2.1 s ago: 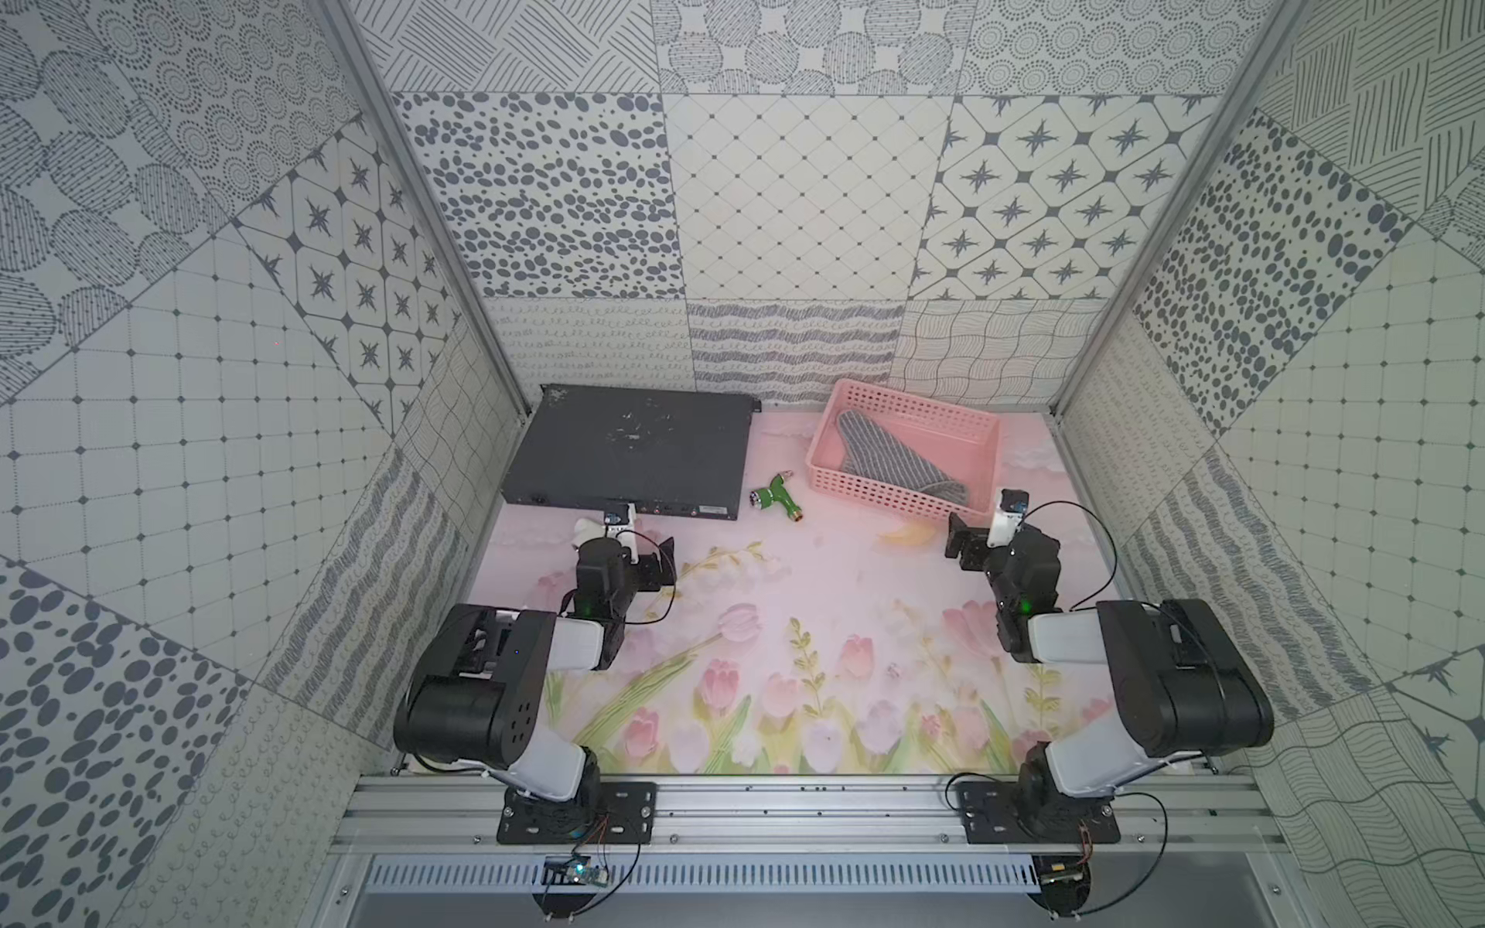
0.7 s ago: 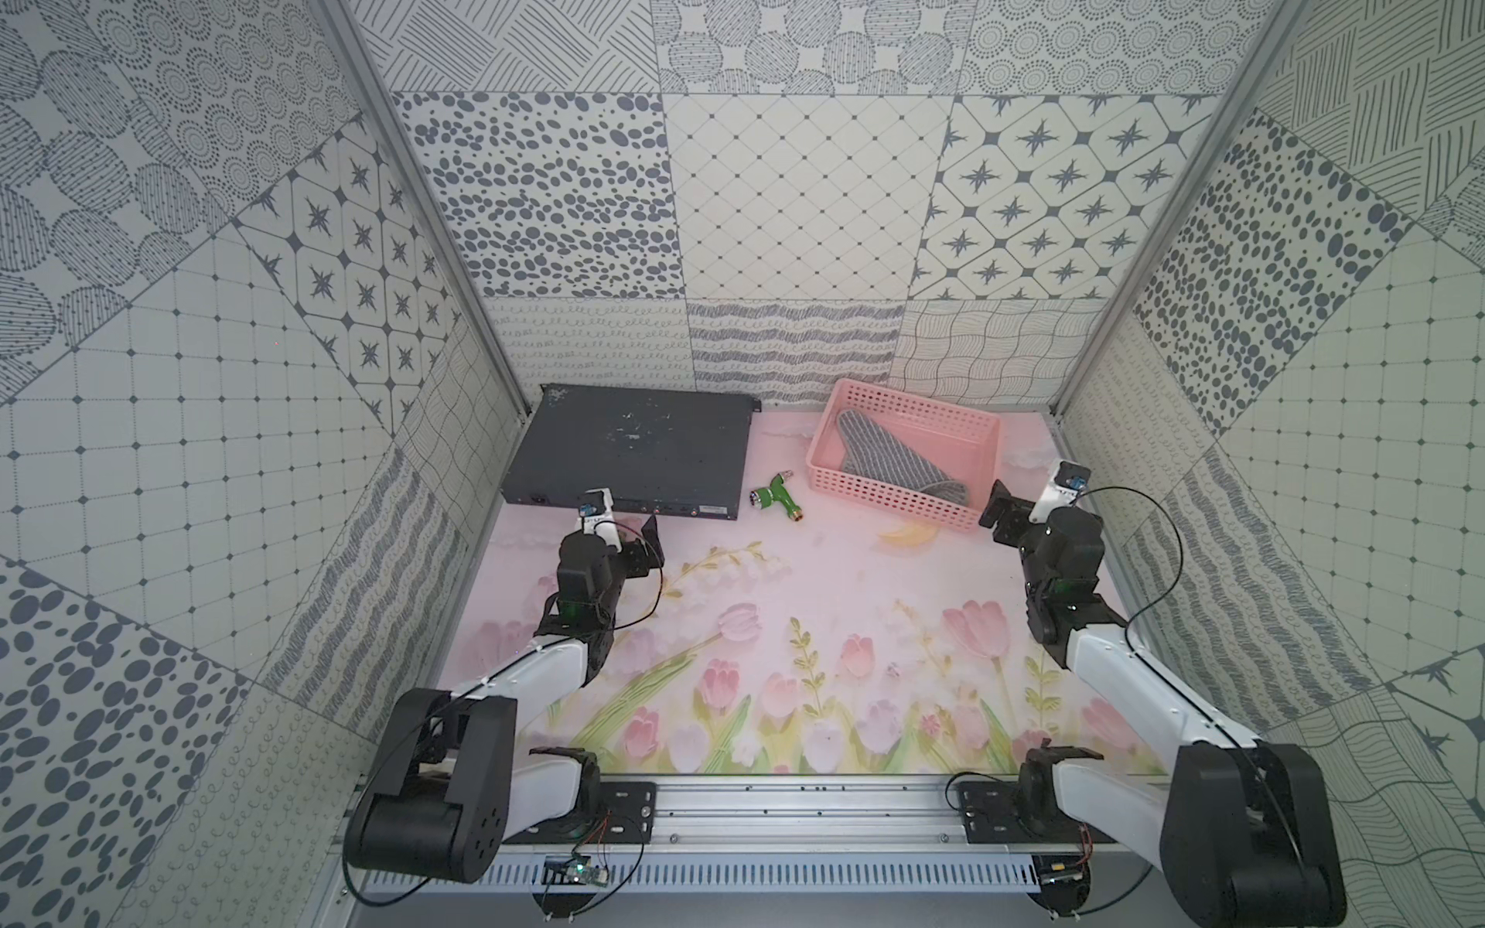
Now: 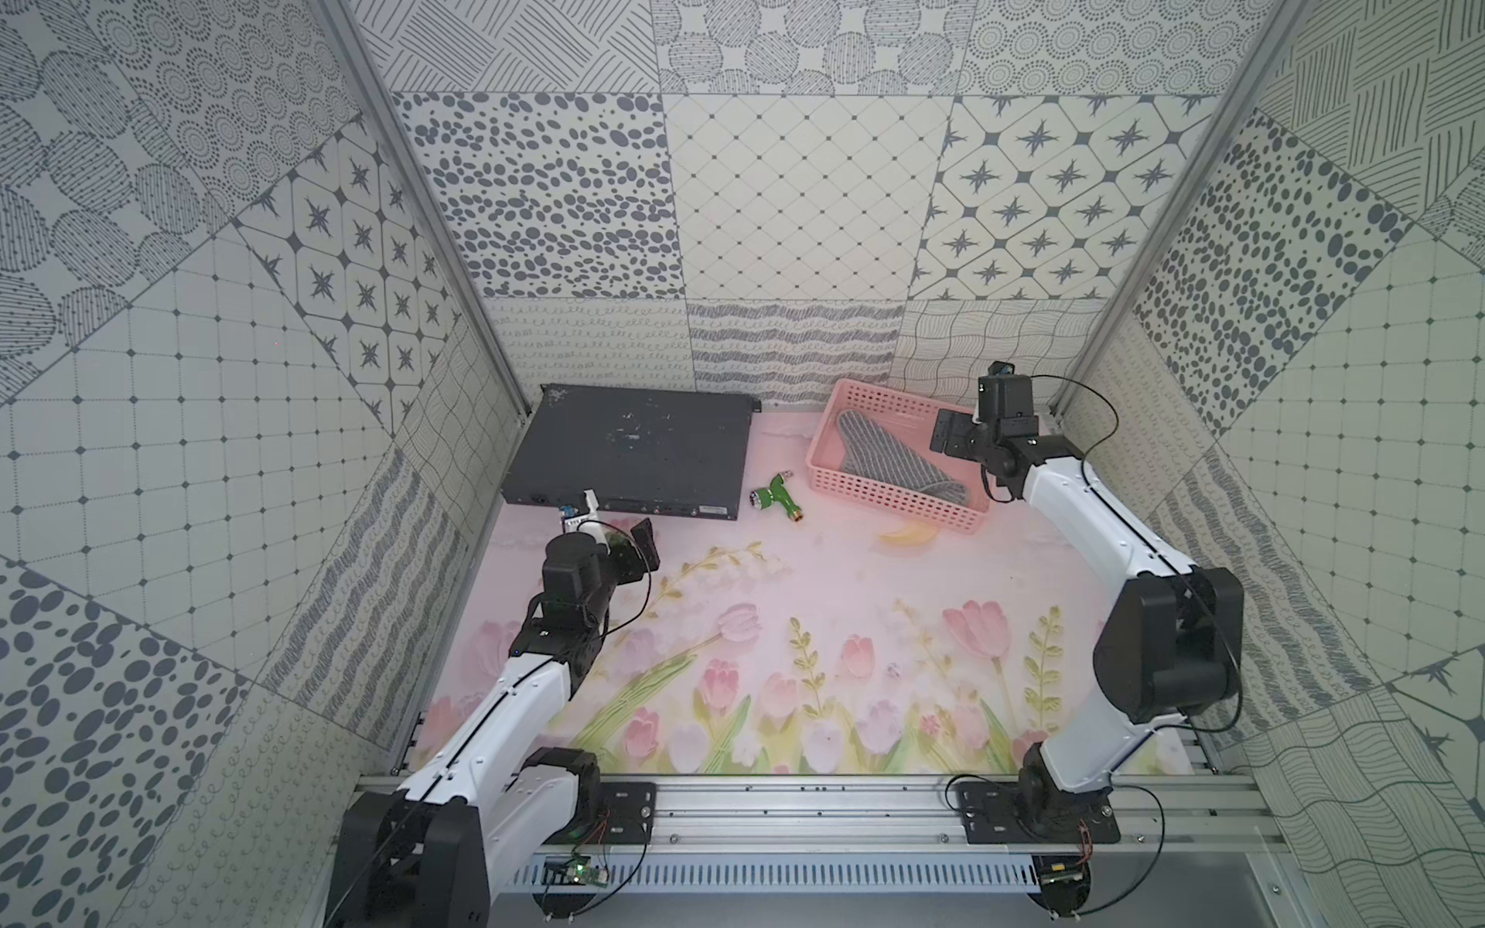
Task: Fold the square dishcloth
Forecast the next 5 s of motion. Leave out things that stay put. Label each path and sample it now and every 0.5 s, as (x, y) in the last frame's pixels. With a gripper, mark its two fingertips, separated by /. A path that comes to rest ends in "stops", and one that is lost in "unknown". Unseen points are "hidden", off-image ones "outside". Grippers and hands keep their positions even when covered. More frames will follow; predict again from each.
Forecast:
grey striped dishcloth: (891, 462) (891, 462) (891, 462) (891, 462) (891, 462) (891, 462) (898, 460) (915, 446) (900, 435) (827, 512) (844, 579)
robot's left gripper: (592, 531)/(647, 523) (595, 537)/(650, 530) (599, 544)/(653, 537) (600, 545)/(654, 538) (601, 545)/(655, 538) (603, 545)/(656, 539) (603, 545)/(657, 539) (602, 536)/(655, 528) (605, 527)/(657, 517) (630, 541)/(675, 530) (721, 615)/(759, 629)
robot's right gripper: (940, 427)/(993, 438) (914, 454)/(959, 463) (912, 480)/(951, 487) (932, 469)/(933, 469) (924, 451)/(949, 455) (918, 466)/(957, 473) (932, 484)/(937, 485) (951, 443)/(953, 443) (911, 378)/(913, 378) (852, 532)/(854, 532) (887, 600)/(917, 602)

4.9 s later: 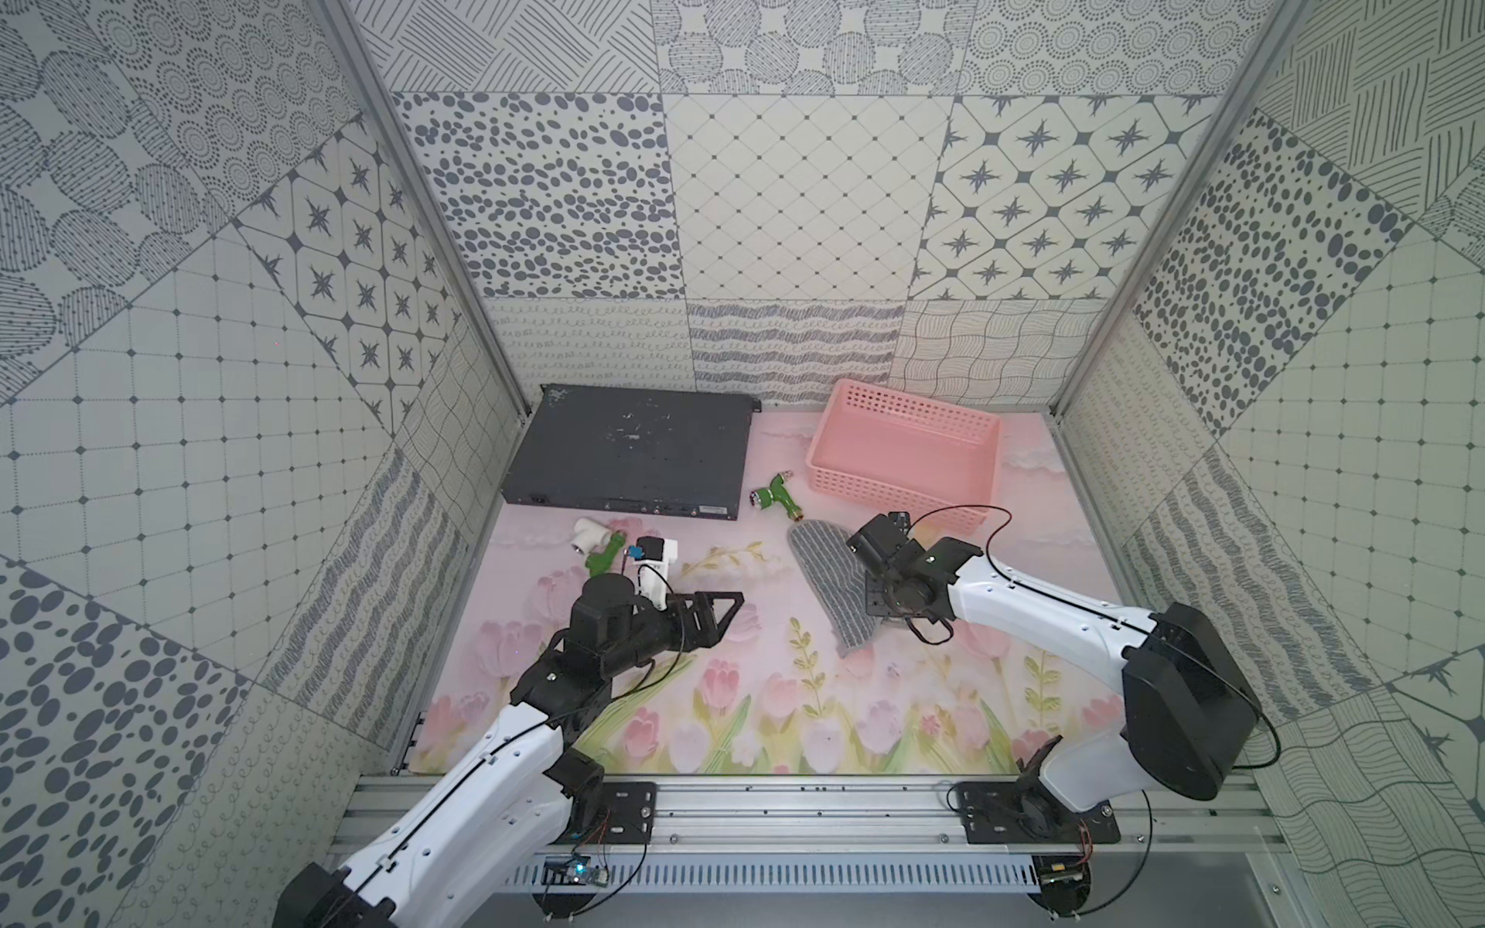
grey striped dishcloth: (840, 578) (862, 584) (882, 592) (886, 592) (886, 592) (884, 589) (870, 593) (850, 599) (838, 593) (823, 585) (818, 589)
robot's left gripper: (703, 596)/(742, 602) (791, 655)/(826, 700) (867, 672)/(887, 728) (906, 658)/(920, 706) (896, 657)/(906, 691) (882, 656)/(882, 656) (857, 618)/(857, 618) (802, 592)/(802, 592) (788, 591)/(788, 591) (782, 587)/(782, 587) (764, 541)/(764, 541)
robot's right gripper: (883, 595)/(903, 596) (911, 593)/(958, 606) (935, 601)/(983, 622) (957, 603)/(1005, 629) (959, 610)/(1003, 635) (954, 621)/(991, 642) (921, 620)/(954, 636) (879, 621)/(916, 630) (848, 660)/(888, 662) (859, 664)/(865, 664) (882, 606)/(885, 605)

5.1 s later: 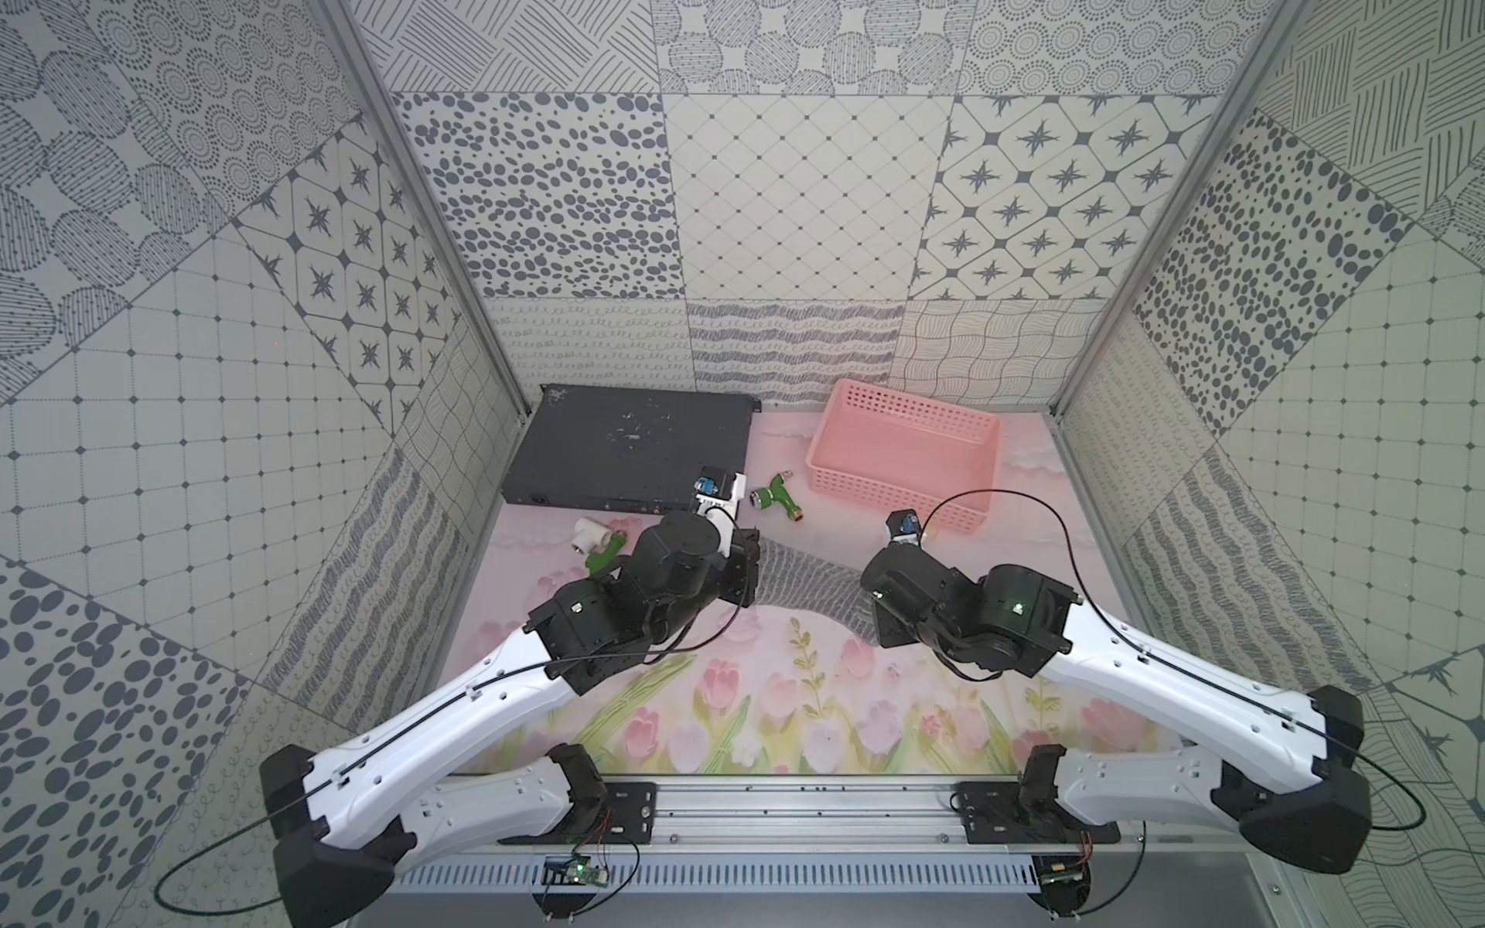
grey striped dishcloth: (817, 589) (822, 626) (832, 644) (829, 597) (821, 580) (821, 580) (821, 580) (821, 584) (819, 595) (817, 609) (817, 615)
robot's left gripper: (757, 537)/(757, 537) (732, 590)/(732, 590) (761, 599)/(761, 599) (773, 511)/(773, 511) (764, 504)/(764, 504) (765, 510)/(765, 510) (765, 510)/(765, 510) (759, 517)/(759, 517) (747, 547)/(747, 547) (739, 572)/(739, 572) (737, 591)/(737, 591)
robot's right gripper: (889, 599)/(892, 598) (911, 638)/(913, 638) (919, 603)/(922, 603) (876, 535)/(881, 534) (875, 525)/(883, 523) (869, 527)/(878, 524) (871, 524)/(876, 523) (885, 530)/(885, 530) (878, 551)/(878, 551) (883, 573)/(883, 573) (884, 589)/(885, 589)

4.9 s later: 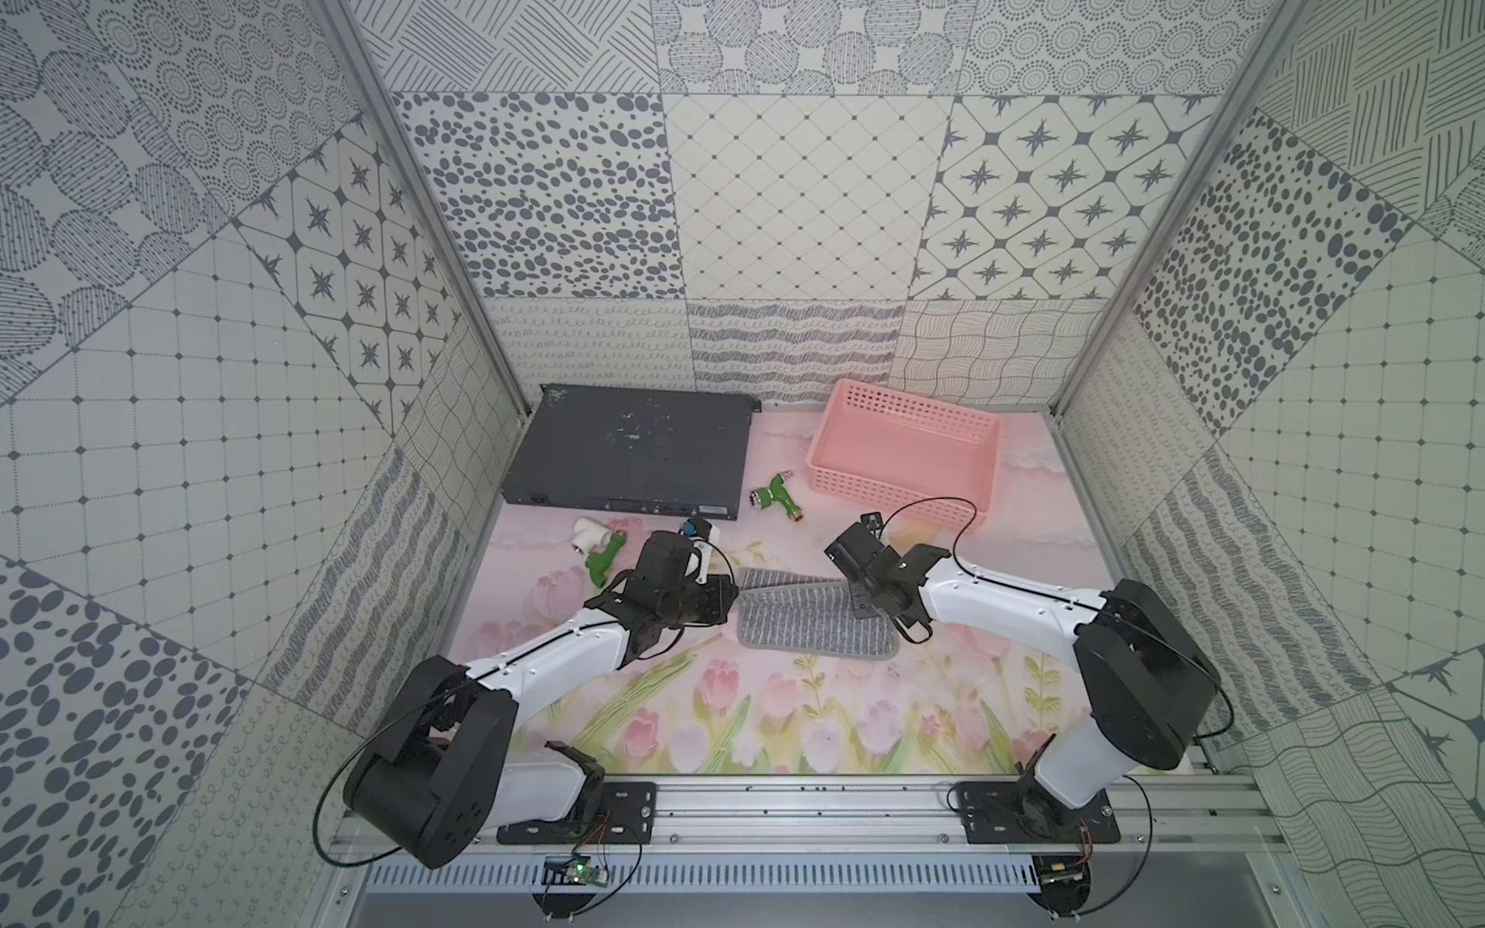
robot's left gripper: (736, 589)/(736, 589) (746, 592)/(746, 592) (748, 595)/(748, 595) (746, 610)/(746, 610) (740, 615)/(750, 617) (733, 609)/(748, 611) (720, 605)/(746, 608) (700, 608)/(745, 612) (696, 619)/(742, 620) (689, 625)/(735, 624) (674, 618)/(717, 612)
robot's right gripper: (883, 588)/(883, 588) (895, 592)/(895, 592) (897, 602)/(899, 602) (888, 623)/(895, 622) (891, 647)/(908, 645) (889, 645)/(912, 645) (876, 635)/(894, 636) (864, 624)/(881, 626) (854, 632)/(870, 635) (866, 648)/(882, 651) (866, 648)/(882, 651)

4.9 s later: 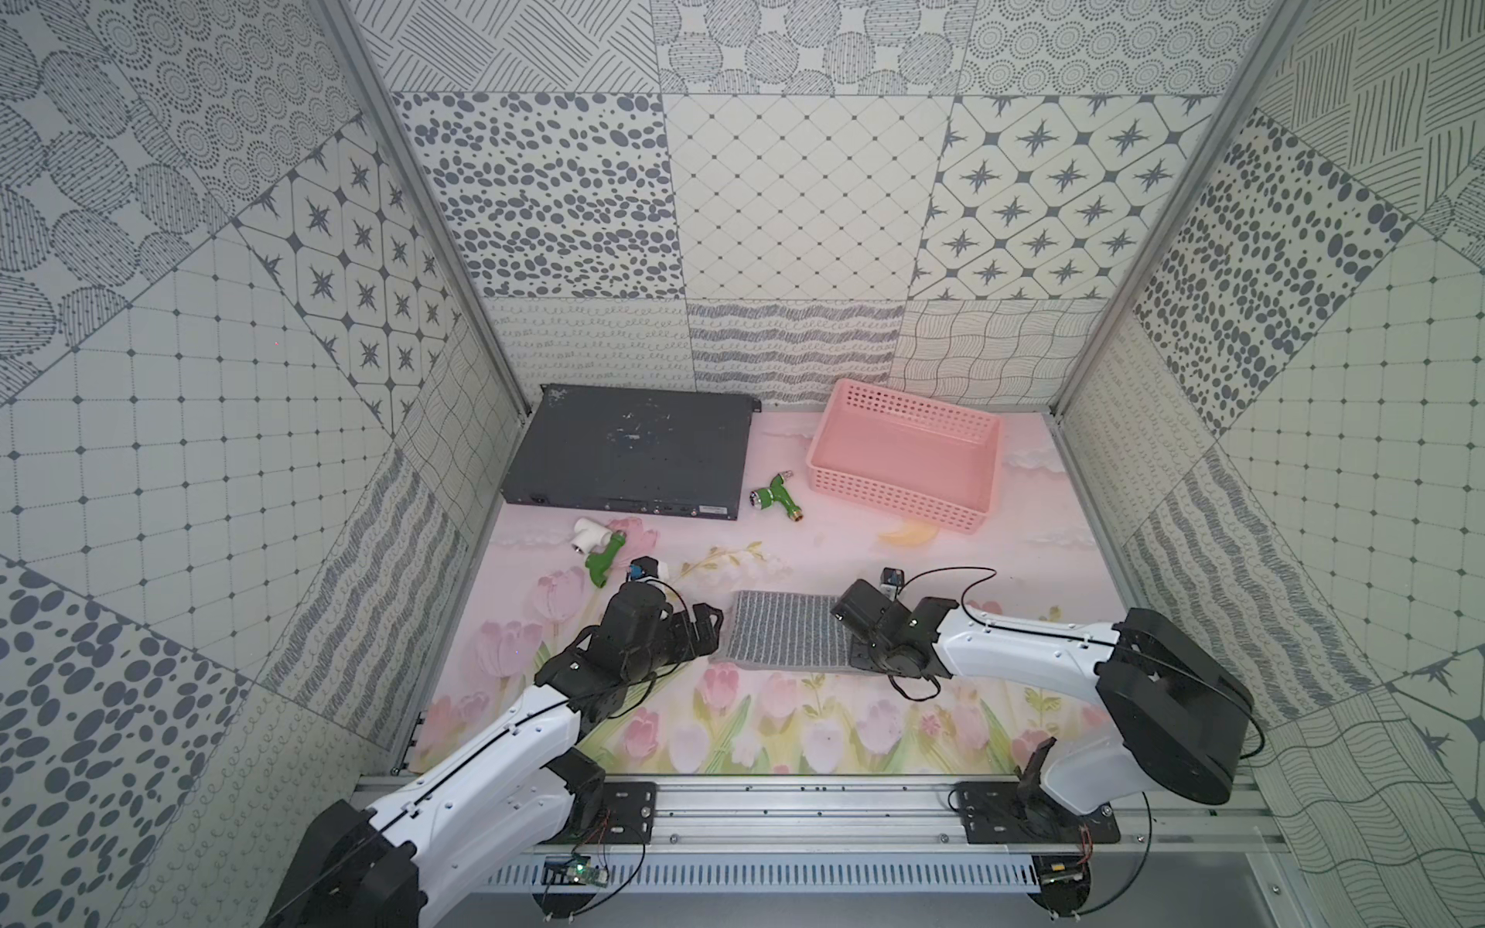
robot's left gripper: (672, 621)/(720, 615) (715, 613)/(741, 612) (759, 607)/(776, 608) (758, 610)/(774, 608) (752, 595)/(792, 592) (735, 588)/(779, 585) (716, 618)/(765, 615) (715, 635)/(760, 633) stops
robot's right gripper: (866, 648)/(882, 651) (861, 639)/(880, 642) (863, 605)/(876, 608) (873, 605)/(883, 608) (877, 584)/(900, 590) (887, 599)/(941, 615) (897, 635)/(939, 652) (877, 635)/(902, 650) (872, 628)/(889, 641) (868, 622)/(883, 634) (867, 621)/(876, 628)

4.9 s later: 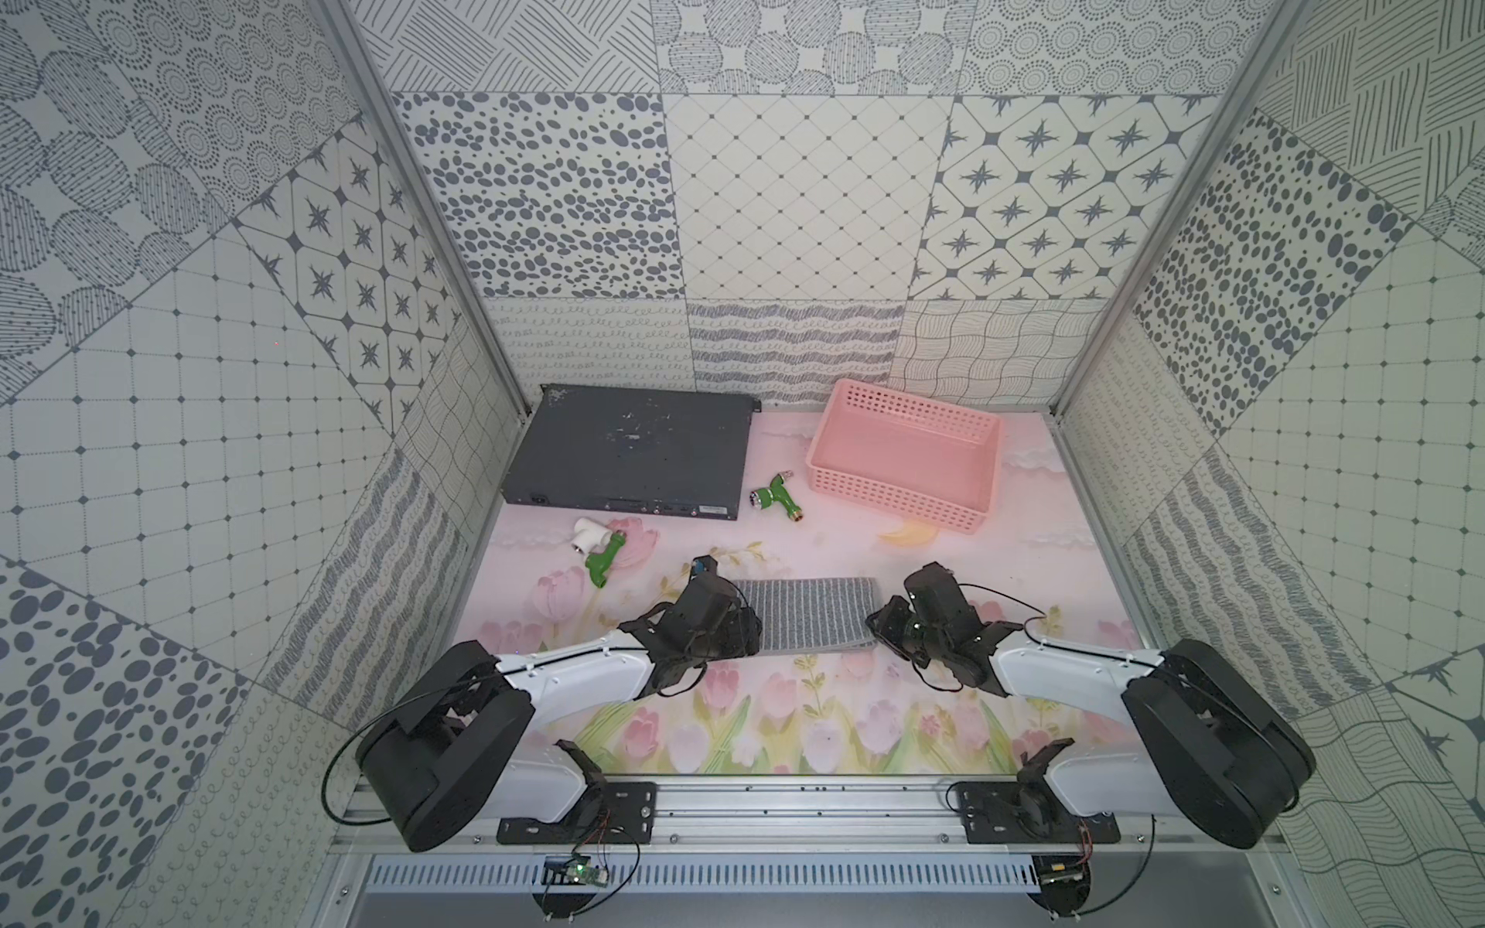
robot's left gripper: (720, 626)/(759, 624) (708, 628)/(750, 625) (711, 624)/(750, 621) (712, 627)/(751, 625) (719, 630)/(742, 628) (741, 627)/(747, 627) (746, 626)/(754, 625) stops
robot's right gripper: (868, 622)/(876, 628) (874, 629)/(886, 637) (879, 632)/(895, 643) (872, 629)/(887, 638) (875, 632)/(878, 634) (866, 615)/(867, 615) (821, 614)/(823, 614) (804, 616)/(806, 616) (775, 621)/(777, 621) (769, 626)/(771, 625) (761, 627)/(764, 627)

